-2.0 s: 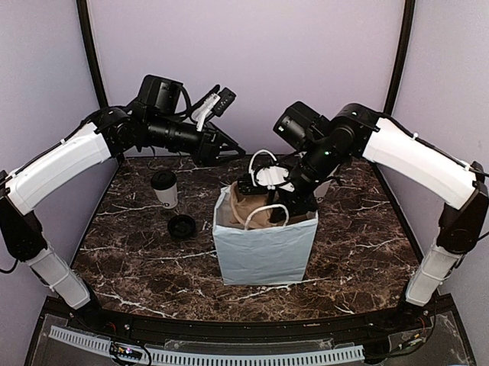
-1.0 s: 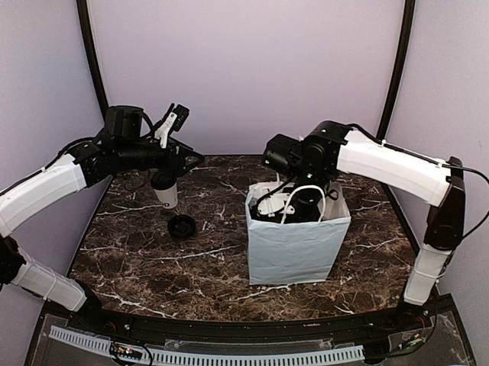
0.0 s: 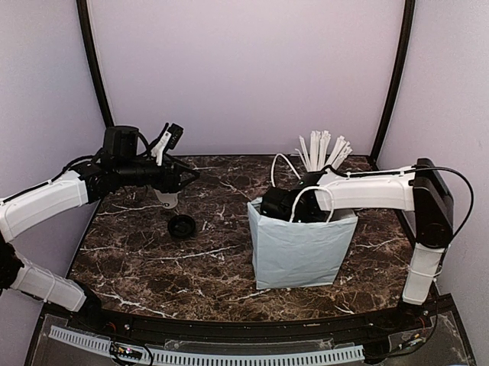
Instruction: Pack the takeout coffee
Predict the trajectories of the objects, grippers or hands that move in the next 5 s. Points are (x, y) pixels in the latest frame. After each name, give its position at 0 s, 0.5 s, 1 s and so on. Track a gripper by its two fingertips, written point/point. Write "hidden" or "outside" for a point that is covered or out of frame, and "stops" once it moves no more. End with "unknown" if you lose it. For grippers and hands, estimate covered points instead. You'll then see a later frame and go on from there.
white paper bag: (301, 240) (300, 240) (293, 241) (295, 242) (296, 241) (296, 241) (296, 241) (287, 227) (269, 199) (265, 189) (261, 193)
robot's left gripper: (188, 167)/(198, 175) (189, 167)/(199, 175) (190, 168)/(199, 176) (194, 162)/(203, 168) (239, 144)/(246, 156) (290, 149)/(296, 161) (306, 164)/(308, 168) (293, 164)/(293, 164) (270, 116)/(270, 116) (263, 101)/(263, 101) (262, 101)/(262, 101)
robot's right gripper: (300, 271)/(298, 263) (298, 273)/(297, 264) (293, 275)/(291, 259) (288, 260)/(285, 241) (294, 222)/(290, 197) (318, 183)/(317, 155) (319, 220)/(310, 196) (297, 182)/(297, 182) (279, 113)/(279, 113) (268, 105)/(268, 105) (265, 109)/(265, 109)

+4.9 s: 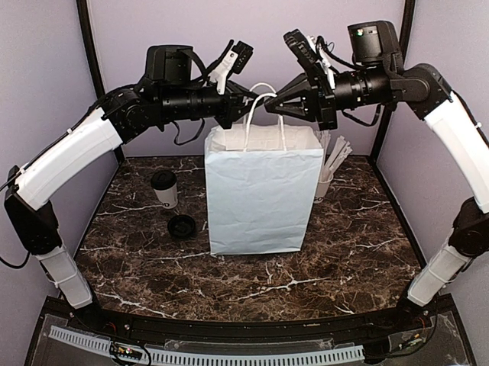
white paper bag: (262, 188) (258, 208) (254, 229) stops
white coffee cup with black lid: (165, 189) (165, 189) (165, 189) (165, 189) (165, 189) (165, 189) (165, 189) (165, 189) (164, 188) (164, 191) (175, 229)
robot's left gripper: (262, 100)/(262, 101) (262, 108)/(263, 109) (239, 110)/(262, 130) (211, 118)/(234, 137) (171, 159)/(193, 168) (140, 173)/(165, 173) (149, 173)/(174, 176) (151, 174)/(173, 178) (155, 175)/(173, 178) (152, 165)/(172, 168) (155, 207)/(173, 216)
robot's right gripper: (266, 107)/(266, 106) (262, 121)/(262, 120) (277, 151)/(275, 112) (287, 174)/(284, 137) (296, 185)/(297, 157) (294, 191)/(297, 165) (290, 192)/(293, 168) (291, 192)/(293, 168) (291, 192)/(293, 168) (292, 191)/(296, 166) (315, 180)/(322, 155)

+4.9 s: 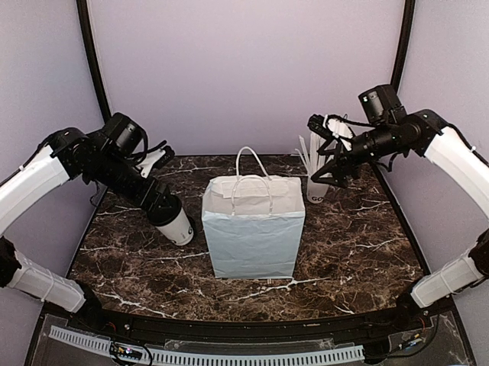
white coffee cup with black lid: (172, 221) (199, 286) (246, 304) (272, 298) stops
robot's left gripper: (156, 200)/(174, 208) (176, 264)/(187, 285) (246, 279)/(254, 307) (277, 276)/(282, 304) (278, 265)/(282, 301) (250, 210)/(252, 255) (148, 155)/(173, 168) (138, 174)/(163, 183) stops
robot's right gripper: (313, 179)/(320, 153) (326, 188)/(335, 164) (327, 191)/(337, 168) (330, 189)/(341, 166) (331, 199)/(341, 174) (330, 239)/(328, 212) (306, 280)/(292, 249) (282, 302)/(268, 271) (278, 302)/(264, 271) (282, 307)/(268, 278) (281, 307)/(268, 280)

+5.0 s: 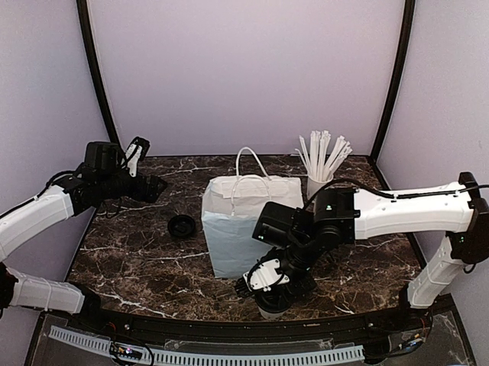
white paper bag: (253, 226) (253, 226) (253, 226) (253, 226) (253, 227) (252, 229) (255, 229) (262, 230) (272, 250) (271, 256) (273, 261)
white coffee cup with black lid: (274, 295) (270, 289) (272, 223) (288, 161) (293, 147) (288, 168) (284, 189) (284, 213) (302, 246) (295, 238) (298, 246)
robot's left gripper: (141, 176)/(166, 184) (144, 178)/(168, 186) (187, 142)/(202, 152) (238, 156)/(249, 171) (246, 172)/(253, 185) (248, 184)/(249, 186) (253, 188)/(253, 189) (250, 182)/(260, 189) (233, 140)/(244, 150) (246, 200)/(259, 206) (243, 199)/(256, 204)
robot's right gripper: (281, 306)/(268, 280) (281, 300)/(267, 272) (297, 230)/(279, 191) (325, 155)/(315, 115) (314, 155)/(309, 121) (307, 180)/(303, 149) (297, 193)/(293, 163) (296, 222)/(286, 192) (314, 255)/(300, 226) (308, 253)/(294, 224) (312, 260)/(299, 229)

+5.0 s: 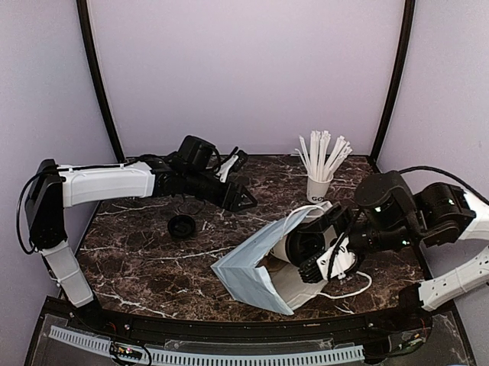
white paper bag: (274, 262) (274, 262) (274, 262) (273, 261) (271, 255) (269, 252) (268, 249) (266, 246) (277, 246) (284, 252) (285, 253)
brown cardboard cup carrier: (264, 262) (264, 262) (264, 262) (264, 261) (263, 258) (262, 257) (261, 255) (261, 254) (268, 249) stops
white coffee cup with black lid: (298, 246) (294, 247) (290, 247) (286, 246) (285, 237) (282, 235) (279, 234) (276, 234) (291, 245) (294, 243) (293, 239)
robot's left gripper: (242, 199)/(256, 204) (239, 200)/(252, 205) (241, 208)/(253, 213) (246, 214)/(256, 218) (244, 210)/(255, 213) (224, 172)/(238, 177) (219, 199)/(230, 210) (236, 214)/(245, 221) (254, 216)/(254, 217) (265, 208)/(270, 228) (241, 166)/(248, 176)
robot's right gripper: (313, 261)/(301, 230) (318, 259)/(308, 228) (306, 268)/(292, 241) (285, 255)/(272, 228) (290, 247)/(280, 219) (291, 248)/(282, 219) (283, 239)/(278, 210) (281, 239)/(277, 210) (302, 260)/(291, 230) (308, 261)/(296, 234) (307, 254)/(296, 227)

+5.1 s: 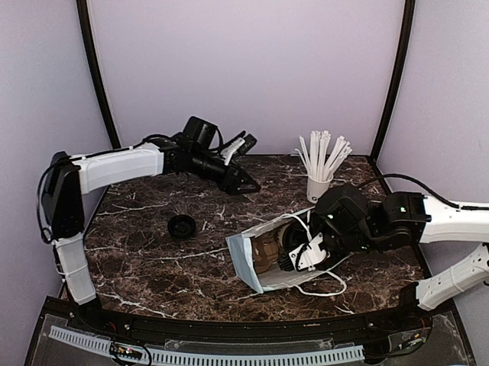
white paper bag: (285, 252) (285, 251) (285, 244) (284, 238) (283, 246) (282, 252) (280, 249) (272, 243) (264, 237) (259, 241) (257, 245)
brown cardboard cup carrier: (272, 249) (272, 249) (272, 244) (270, 240) (269, 245) (267, 248) (265, 248) (258, 246) (254, 246) (252, 254) (250, 261)
white coffee cup with black lid: (293, 239) (292, 239) (292, 235) (291, 233) (289, 236) (286, 238) (284, 236) (278, 235) (272, 235) (266, 241) (264, 244)
robot's left gripper: (252, 182)/(259, 190) (261, 201)/(268, 207) (263, 212)/(269, 216) (265, 215)/(270, 219) (267, 216)/(271, 219) (270, 220)/(273, 225) (267, 221)/(271, 225) (239, 196)/(246, 200) (238, 196)/(245, 200) (234, 202)/(242, 206) (231, 203)/(238, 207)
robot's right gripper: (307, 253)/(296, 227) (306, 254)/(295, 228) (304, 248)/(294, 222) (300, 248)/(291, 222) (301, 252)/(291, 226) (300, 254)/(291, 228) (298, 254)/(289, 228) (284, 250)/(274, 224) (277, 244)/(268, 219) (274, 249)/(265, 225) (272, 253)/(264, 229)

